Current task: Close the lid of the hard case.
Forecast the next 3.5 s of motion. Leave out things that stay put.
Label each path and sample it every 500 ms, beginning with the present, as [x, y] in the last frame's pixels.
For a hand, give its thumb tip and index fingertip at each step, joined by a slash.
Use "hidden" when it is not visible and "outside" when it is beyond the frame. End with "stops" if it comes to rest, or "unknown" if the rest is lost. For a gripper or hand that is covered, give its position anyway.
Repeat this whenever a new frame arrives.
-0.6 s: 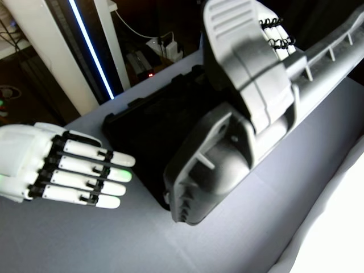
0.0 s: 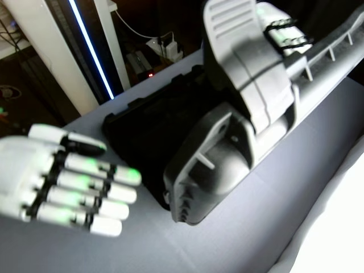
black hard case lid: [263, 117] [259, 115] [256, 113] [253, 111] [216, 107] [187, 106] [188, 116] [189, 126]
left hand: [105, 149]/[140, 179] [126, 162]/[164, 196] [147, 176]/[188, 214] [168, 189]/[212, 231] [142, 157]/[194, 186] [118, 131]/[175, 150] [103, 133]/[148, 157] [87, 134]/[122, 163]
right hand: [254, 57]/[295, 65] [263, 63]/[310, 75] [272, 68]/[324, 84] [282, 73]/[339, 94] [261, 62]/[310, 79] [242, 53]/[285, 66] [235, 49]/[278, 58] [227, 45]/[271, 50]

